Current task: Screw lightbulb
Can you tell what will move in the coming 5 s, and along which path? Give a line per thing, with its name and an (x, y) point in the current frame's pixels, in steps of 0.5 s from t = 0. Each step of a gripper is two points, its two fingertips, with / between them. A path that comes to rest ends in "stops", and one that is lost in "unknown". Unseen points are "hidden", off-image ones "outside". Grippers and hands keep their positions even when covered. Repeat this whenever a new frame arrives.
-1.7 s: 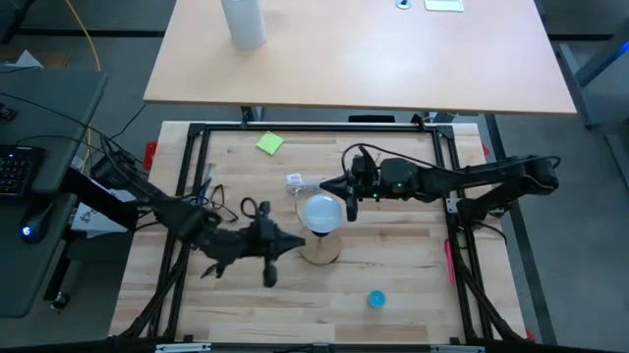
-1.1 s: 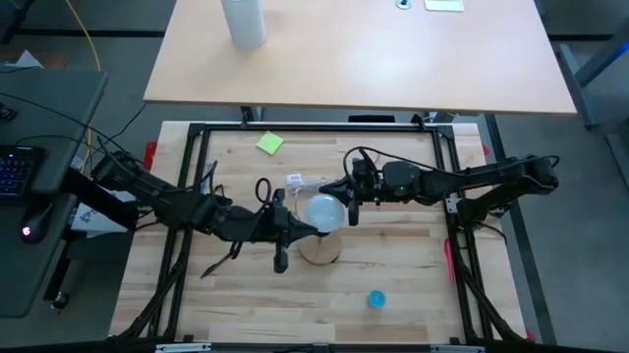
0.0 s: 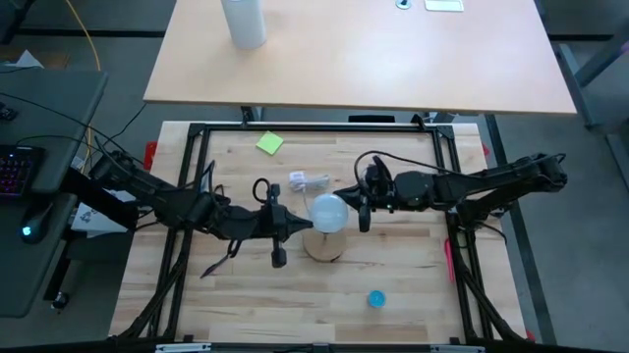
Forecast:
robot's left gripper: (314, 220)/(314, 220) (309, 206)/(309, 206) (295, 198)/(295, 198) (304, 233)/(304, 233) (325, 230)/(325, 230) (323, 224)/(323, 224) (314, 210)/(314, 210) (286, 186)/(286, 186) (299, 231)/(299, 231) (330, 236)/(330, 236) (329, 229)/(329, 229)
robot's right gripper: (333, 199)/(333, 199) (341, 205)/(341, 205) (348, 207)/(348, 207) (341, 178)/(341, 178) (328, 180)/(328, 180) (329, 191)/(329, 191) (342, 193)/(342, 193) (353, 206)/(353, 206) (342, 173)/(342, 173) (324, 175)/(324, 175) (326, 186)/(326, 186)

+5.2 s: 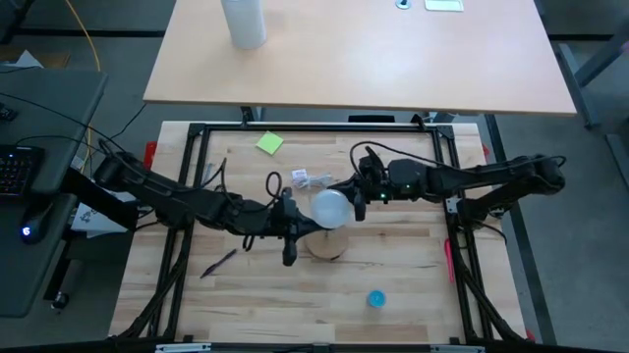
white lightbulb: (330, 208) (324, 207) (322, 201) (322, 198) (323, 198) (324, 198) (325, 198) (327, 191) (328, 186) stops
lamp stand with round wooden base: (326, 236) (322, 232) (321, 229) (321, 227) (321, 227) (321, 227) (322, 226) (324, 221) (325, 217) stops
bundled white power cord with tag: (313, 180) (320, 176) (334, 170) (341, 168) (341, 168) (341, 168) (341, 168) (341, 168) (343, 167) (350, 165) (354, 164)
robot's left gripper: (324, 223)/(324, 223) (311, 206)/(311, 206) (292, 193)/(292, 193) (290, 209)/(290, 209) (323, 222)/(323, 222) (325, 213)/(325, 213) (323, 210)/(323, 210) (322, 200)/(322, 200) (317, 189)/(317, 189) (304, 177)/(304, 177) (290, 164)/(290, 164)
robot's right gripper: (328, 192)/(328, 192) (340, 199)/(340, 199) (353, 208)/(353, 208) (341, 170)/(341, 170) (323, 167)/(323, 167) (321, 179)/(321, 179) (328, 181)/(328, 181) (335, 179)/(335, 179) (337, 178)/(337, 178) (344, 190)/(344, 190) (351, 200)/(351, 200)

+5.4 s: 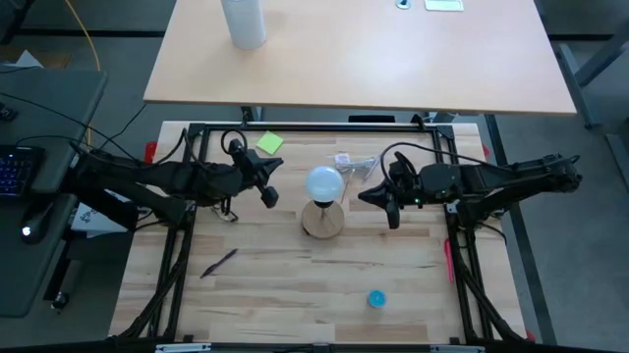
robot's left gripper: (282, 159)/(282, 159) (282, 162)/(282, 162) (284, 164)/(284, 164) (285, 166)/(285, 166) (298, 211)/(298, 211) (322, 208)/(322, 208) (320, 194)/(320, 194) (310, 173)/(310, 173) (289, 153)/(289, 153) (311, 196)/(311, 196) (327, 205)/(327, 205)
robot's right gripper: (359, 196)/(359, 196) (359, 195)/(359, 195) (359, 175)/(359, 175) (358, 166)/(358, 166) (349, 153)/(349, 153) (327, 160)/(327, 160) (327, 167)/(327, 167) (341, 168)/(341, 168) (351, 156)/(351, 156) (341, 144)/(341, 144) (327, 152)/(327, 152)

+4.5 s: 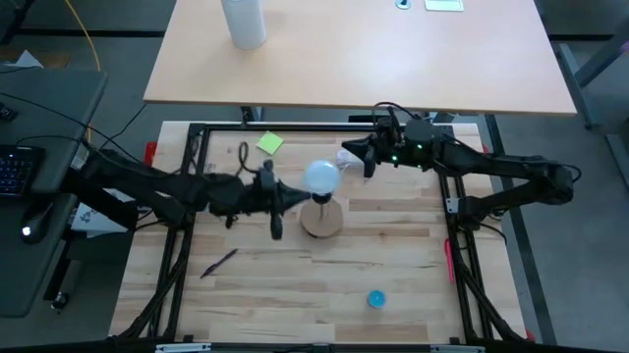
white lightbulb: (321, 177) (323, 181) (323, 181) (325, 163) (325, 162) stops
lamp stand with round wooden base: (321, 213) (322, 213) (322, 213) (323, 199) stops
bundled white power cord with tag: (353, 162) (354, 162) (355, 162) (364, 158) stops
robot's left gripper: (311, 196)/(311, 196) (327, 205)/(327, 205) (326, 195)/(326, 195) (323, 180)/(323, 180) (314, 177)/(314, 177) (307, 177)/(307, 177) (319, 183)/(319, 183) (319, 173)/(319, 173) (317, 160)/(317, 160) (315, 152)/(315, 152) (313, 142)/(313, 142)
robot's right gripper: (341, 144)/(341, 144) (327, 152)/(327, 152) (326, 164)/(326, 164) (333, 165)/(333, 165) (339, 172)/(339, 172) (352, 144)/(352, 144) (334, 137)/(334, 137) (331, 144)/(331, 144) (330, 148)/(330, 148) (334, 152)/(334, 152) (335, 162)/(335, 162)

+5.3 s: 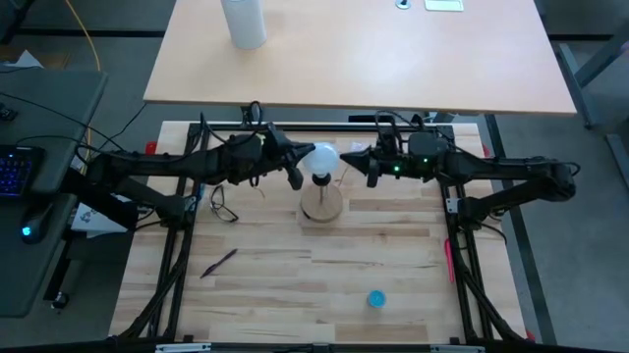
robot's left gripper: (314, 144)/(314, 144) (310, 135)/(310, 135) (328, 149)/(328, 149) (326, 156)/(326, 156) (324, 154)/(324, 154) (323, 150)/(323, 150) (325, 149)/(325, 149) (319, 146)/(319, 146) (296, 192)/(296, 192) (321, 203)/(321, 203) (318, 189)/(318, 189)
robot's right gripper: (341, 155)/(341, 155) (345, 149)/(345, 149) (351, 145)/(351, 145) (352, 141)/(352, 141) (337, 154)/(337, 154) (336, 169)/(336, 169) (338, 181)/(338, 181) (343, 167)/(343, 167) (336, 148)/(336, 148) (322, 142)/(322, 142) (318, 143)/(318, 143)

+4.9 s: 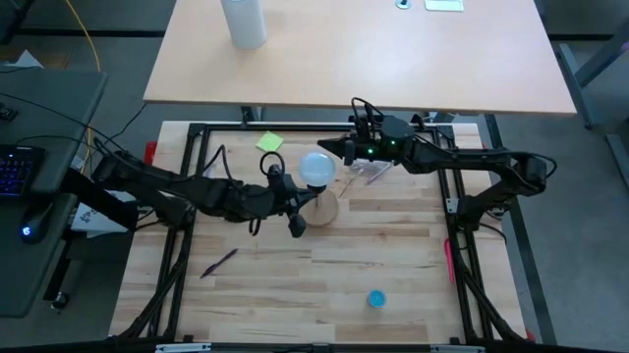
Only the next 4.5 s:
white lightbulb: (316, 169) (317, 167) (318, 168) (320, 165) (319, 163) (319, 166) (321, 161) (321, 161) (322, 160) (323, 155)
robot's left gripper: (317, 192)/(317, 192) (321, 183)/(321, 183) (317, 180)/(317, 180) (315, 172)/(315, 172) (311, 163)/(311, 163) (308, 151)/(308, 151) (297, 162)/(297, 162) (318, 202)/(318, 202) (328, 182)/(328, 182) (327, 171)/(327, 171)
robot's right gripper: (318, 143)/(318, 143) (317, 146)/(317, 146) (319, 153)/(319, 153) (330, 154)/(330, 154) (330, 163)/(330, 163) (333, 181)/(333, 181) (353, 155)/(353, 155) (330, 137)/(330, 137) (323, 135)/(323, 135) (323, 147)/(323, 147)

